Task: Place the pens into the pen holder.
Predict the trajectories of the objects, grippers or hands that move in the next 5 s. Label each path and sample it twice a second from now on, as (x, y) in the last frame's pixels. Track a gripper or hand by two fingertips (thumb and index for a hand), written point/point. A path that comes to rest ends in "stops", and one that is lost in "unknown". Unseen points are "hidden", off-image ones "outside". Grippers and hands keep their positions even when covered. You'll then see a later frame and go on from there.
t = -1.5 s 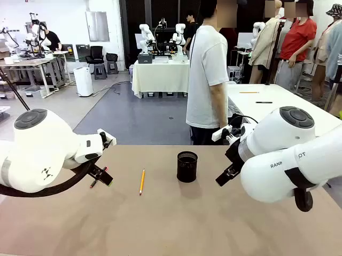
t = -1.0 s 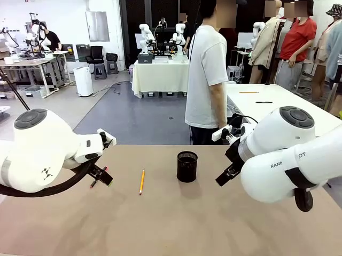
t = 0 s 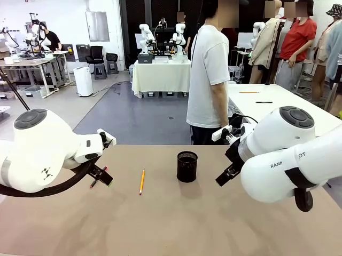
robot's left gripper: (109, 184)/(92, 173) (109, 184)/(92, 173) (115, 178)/(100, 165) (118, 165)/(105, 150) (119, 168)/(105, 153) (121, 171)/(108, 156) (107, 158)/(100, 148) (83, 132)/(77, 121) (72, 120)/(65, 109) (65, 110)/(57, 100) (64, 106)/(55, 97)
robot's right gripper: (235, 171)/(218, 184) (235, 171)/(218, 184) (225, 172)/(208, 184) (232, 157)/(215, 166) (235, 151)/(220, 160) (234, 151)/(219, 160) (239, 132)/(227, 140) (260, 121)/(253, 127) (281, 111)/(277, 117) (289, 101)/(287, 107) (293, 98)/(291, 104)

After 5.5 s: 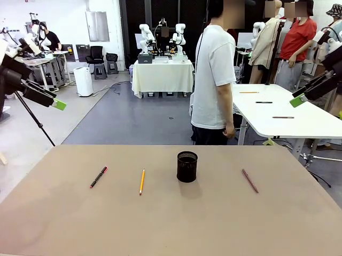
black pen: (264, 102) (264, 102) (264, 102) (264, 102) (264, 102) (264, 102) (264, 102) (264, 102) (264, 100) (258, 87) (250, 84)
hand on the left: (235, 134)/(231, 138) (234, 134)/(230, 138) (230, 135)/(227, 139) (228, 135)/(224, 138) (242, 106)/(237, 109) (247, 89)/(247, 92) (253, 84)/(255, 86) (253, 83)/(254, 85) (256, 84)/(258, 87) (260, 83)/(262, 86) (256, 80)/(259, 83)
hand on the right: outside outside (246, 87)/(251, 89) (247, 91)/(252, 92) (249, 85)/(253, 86) (246, 83)/(249, 85) (250, 83)/(253, 85) (260, 100)/(265, 101) (261, 99)/(265, 99) (257, 86)/(260, 88) (250, 82)/(253, 85)
robot's left gripper: (63, 107)/(55, 97) (64, 107)/(55, 97) (66, 112)/(57, 103) (93, 143)/(79, 136) (117, 159)/(99, 149) (118, 157)/(100, 148) (130, 160)/(111, 153) (142, 165)/(123, 159) (152, 172)/(132, 169) (152, 174)/(132, 172) (150, 181)/(130, 179)

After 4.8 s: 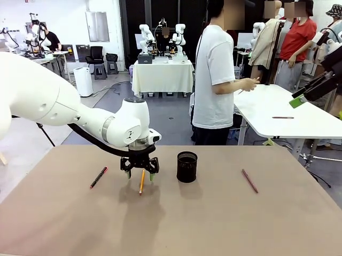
yellow pencil: (142, 182) (142, 182) (142, 182) (142, 181) (150, 164) (165, 134) (176, 115) (181, 120) (186, 126) (189, 131) (188, 144)
yellow pencil: (248, 86) (248, 85) (246, 84) (240, 85) hidden (237, 86) (234, 86) (232, 86) (228, 89) (222, 93) (214, 98)
black pen: (250, 84) hidden hidden hidden hidden hidden (235, 83) (233, 85) (229, 88) (223, 93) (215, 98)
reddish-brown pen: (283, 117) (283, 117) (283, 117) (283, 117) (284, 118) hidden hidden hidden (230, 90) (224, 94) (216, 98)
hand on the left: (256, 81)/(259, 82) (256, 80)/(259, 85) (261, 87)/(264, 92) (281, 117)/(286, 115) (265, 106)/(269, 107) (240, 86)/(242, 89) (239, 86)/(239, 89) (239, 86)/(239, 89) (235, 88)/(237, 90) (229, 92)/(231, 94) (219, 97)/(220, 100)
hand on the right: (251, 82)/(254, 85) (248, 82)/(251, 85) (246, 83)/(249, 85) outside outside (235, 82)/(238, 84) (234, 82)/(236, 84) (233, 83)/(235, 85) (230, 85)/(233, 88) (225, 90)/(227, 94) (216, 93)/(218, 98)
robot's left gripper: (151, 179)/(131, 177) (150, 180)/(133, 178) (146, 179)/(140, 178) (144, 179)/(142, 179) (151, 163)/(150, 163) (171, 128)/(170, 128) (176, 109)/(175, 109) (177, 110)/(176, 110) (188, 121)/(187, 121) (190, 126)/(189, 126) (188, 133)/(186, 132)

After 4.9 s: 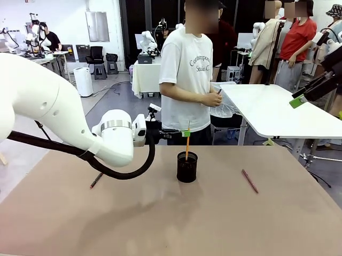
yellow pencil: (188, 141) (188, 154) (187, 161) (187, 161) (187, 161) stops
yellow pencil: (215, 97) (213, 102) (207, 112) (194, 131) (181, 149) (182, 154) (182, 159) stops
black pen: (215, 97) (215, 102) (215, 107) (218, 112) (221, 117) (209, 115) (194, 113) (190, 114) (185, 139) (184, 153) (186, 162)
reddish-brown pen: (216, 98) (215, 102) (216, 106) (220, 110) (223, 113) (213, 112) (201, 111) (206, 111) (213, 111) (212, 112) (210, 112)
hand on the left: (220, 96)/(221, 99) (215, 100)/(217, 103) (207, 108)/(209, 112) (193, 122)/(193, 127) (180, 137)/(178, 141) (188, 124)/(186, 128) (196, 105)/(194, 109) (191, 104)/(188, 108) (183, 128)/(181, 130) (192, 123)/(191, 126) (205, 111)/(205, 114)
hand on the right: (216, 92)/(219, 97) (216, 98)/(216, 104) (217, 102)/(215, 109) (220, 106)/(217, 113) (222, 110)/(219, 117) (211, 109)/(207, 115) (198, 107)/(193, 113) (202, 107)/(202, 114) (210, 107)/(211, 113) (211, 109)/(211, 114) (211, 111)/(210, 116)
robot's left gripper: (188, 133)/(187, 132) (187, 131)/(181, 128) (167, 125)/(159, 121) (148, 124)/(141, 116) (121, 107)/(118, 98) (104, 100)/(103, 92) stops
robot's right gripper: (294, 99)/(291, 105) (294, 99)/(291, 105) (294, 99)/(291, 105) (294, 99)/(291, 105) (294, 99)/(291, 105) (294, 99)/(291, 105) (294, 99)/(291, 105) (294, 99)/(291, 105) (276, 110)/(272, 114) (268, 131)/(256, 136) (276, 143)/(260, 152)

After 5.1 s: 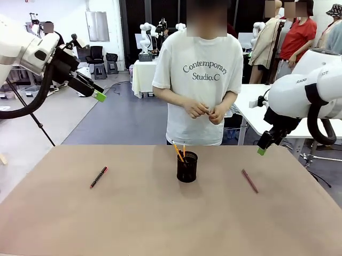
reddish-brown pen: (209, 113) (207, 114) (183, 131) (185, 146) (187, 162) stops
hand on the left: (207, 108)/(208, 112) (206, 110)/(206, 114) (179, 113)/(177, 117) (183, 118)/(181, 122) (186, 123)/(184, 126) (165, 138)/(161, 143) (151, 143)/(147, 147) outside outside outside outside
hand on the right: (211, 111)/(209, 116) (208, 113)/(206, 117) (220, 118)/(229, 127) (219, 131)/(225, 137) (219, 144)/(222, 147) (215, 144)/(217, 147) (213, 143)/(213, 147) outside outside outside outside
robot's right gripper: (275, 144)/(260, 153) (275, 145)/(260, 153) (270, 154)/(253, 162) (262, 170)/(243, 177) (261, 174)/(241, 179) (258, 173)/(239, 177) (257, 172)/(238, 176) (257, 173)/(238, 176) (255, 172)/(237, 174) (250, 173)/(240, 173) (246, 173)/(244, 173)

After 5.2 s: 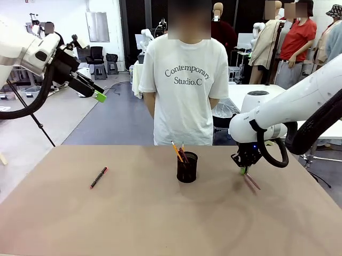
reddish-brown pen: (251, 179) (236, 157) (234, 140) (231, 128) (226, 119) (216, 106) (206, 117) (203, 123) (194, 134) (188, 146) (187, 159)
robot's right gripper: (245, 171)/(243, 171) (233, 153)/(231, 153) (225, 126)/(224, 126) (231, 123)/(230, 122) (225, 112)/(225, 111) (216, 88)/(217, 88) (203, 105)/(204, 105) (203, 107)/(204, 108) (191, 124)/(191, 125) (186, 132)/(187, 133) (187, 135)/(188, 138)

